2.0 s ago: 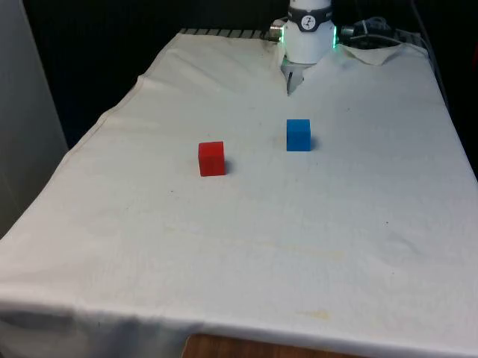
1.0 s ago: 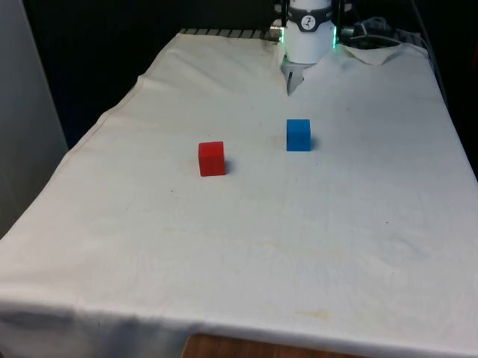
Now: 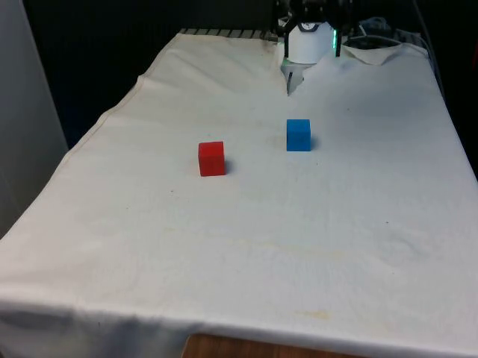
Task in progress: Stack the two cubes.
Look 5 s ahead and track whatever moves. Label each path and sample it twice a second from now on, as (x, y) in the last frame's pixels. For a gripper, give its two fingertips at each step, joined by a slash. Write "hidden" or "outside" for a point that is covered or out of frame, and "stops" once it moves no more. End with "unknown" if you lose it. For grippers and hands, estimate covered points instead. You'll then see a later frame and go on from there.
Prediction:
blue cube: (299, 135) (299, 135) (299, 135) (299, 135) (295, 135) (291, 135) (291, 133) (289, 120) (281, 110) (271, 104) (259, 99)
black two-finger gripper: (286, 57)/(338, 56) (285, 74)/(334, 74) (277, 95)/(325, 96) (273, 113)/(319, 114) (276, 127)/(311, 128) (278, 137)/(305, 138) (277, 134)/(305, 136) (275, 122)/(303, 124) (266, 113)/(296, 115) (256, 107)/(286, 109) (244, 101)/(275, 104)

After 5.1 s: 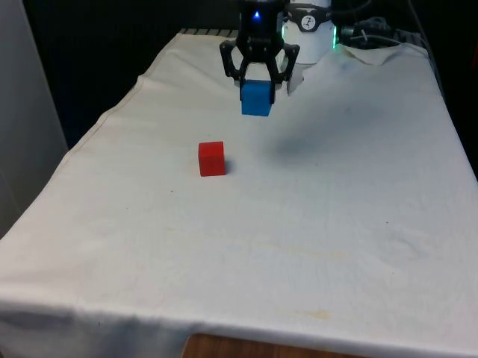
blue cube: (256, 98) (238, 99) (226, 107) (213, 114) (210, 121) (209, 127) (208, 133) (208, 136) stops
black two-finger gripper: (241, 100)/(273, 103) (223, 101)/(254, 105) (211, 108)/(241, 113) (199, 115)/(228, 121) (196, 121)/(225, 127) (194, 126)/(224, 133) (194, 132)/(223, 139) (194, 135)/(223, 142) (194, 135)/(223, 142) (186, 129)/(232, 139) (184, 117)/(231, 126)

